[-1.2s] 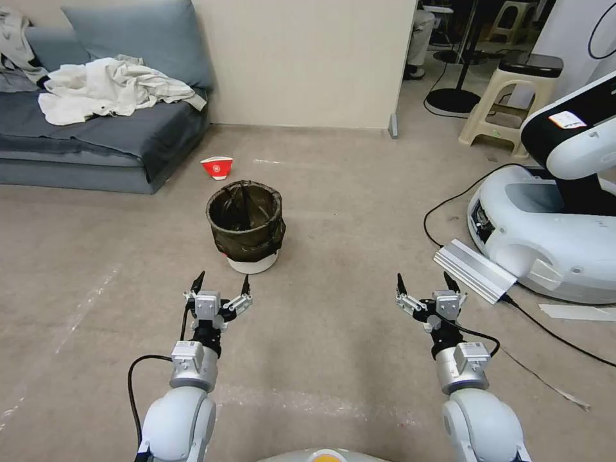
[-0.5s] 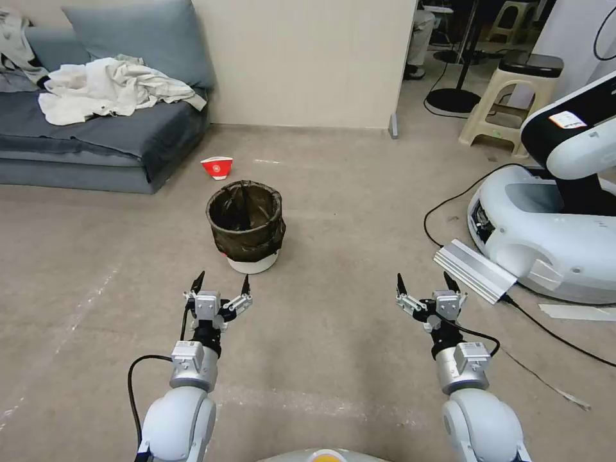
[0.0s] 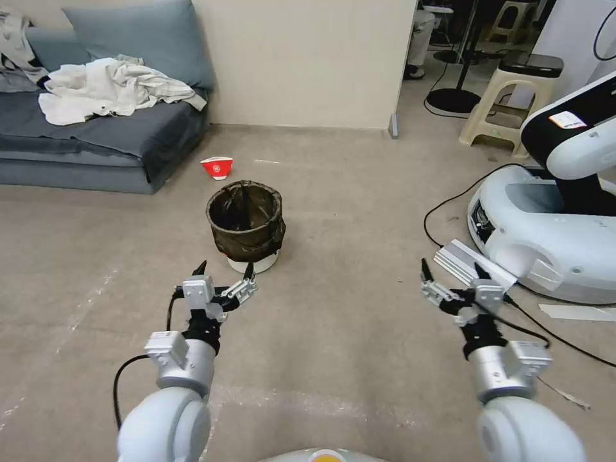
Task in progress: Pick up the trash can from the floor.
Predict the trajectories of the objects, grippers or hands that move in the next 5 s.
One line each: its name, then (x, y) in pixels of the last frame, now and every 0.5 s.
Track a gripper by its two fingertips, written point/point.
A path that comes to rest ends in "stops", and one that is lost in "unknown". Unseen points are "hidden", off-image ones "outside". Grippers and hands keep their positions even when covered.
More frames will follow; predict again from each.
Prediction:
trash can with black liner: (246, 226) (248, 226) (250, 225) (271, 223) (286, 222) (288, 224) (287, 233) (285, 262) (283, 278) stops
left gripper: (206, 260)/(251, 262) (197, 261)/(244, 261) (188, 262)/(236, 260) (183, 263)/(232, 258) (183, 263)/(232, 258) (181, 263)/(230, 258) (179, 263)/(228, 258) (182, 262)/(231, 258) (192, 261)/(238, 258) (220, 260)/(261, 263) (225, 260)/(263, 262)
right gripper: (424, 258)/(475, 262) (428, 251)/(480, 254) (432, 243)/(485, 247) (434, 241)/(487, 244) (434, 242)/(487, 244) (431, 243)/(483, 244) (427, 245)/(479, 245) (425, 245)/(478, 245) (426, 247)/(479, 246) (427, 252)/(480, 251) (429, 255)/(481, 254)

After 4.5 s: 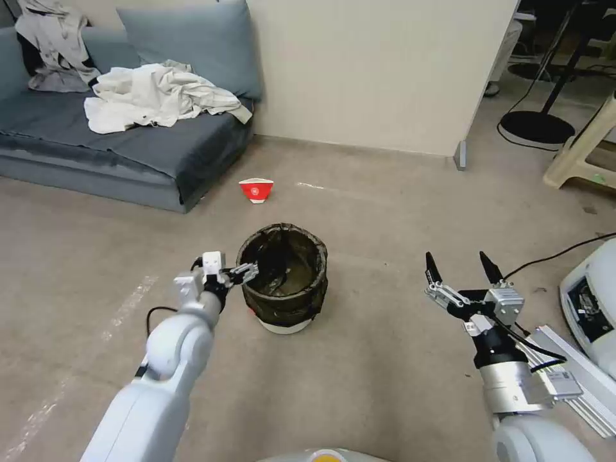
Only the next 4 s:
left gripper: (220, 260)/(261, 263) (225, 260)/(263, 262) (229, 260)/(266, 262) (233, 260)/(263, 262) (237, 260)/(253, 262) (239, 260)/(244, 261) (236, 256)/(241, 257) (235, 252)/(240, 253) (237, 250)/(242, 251)

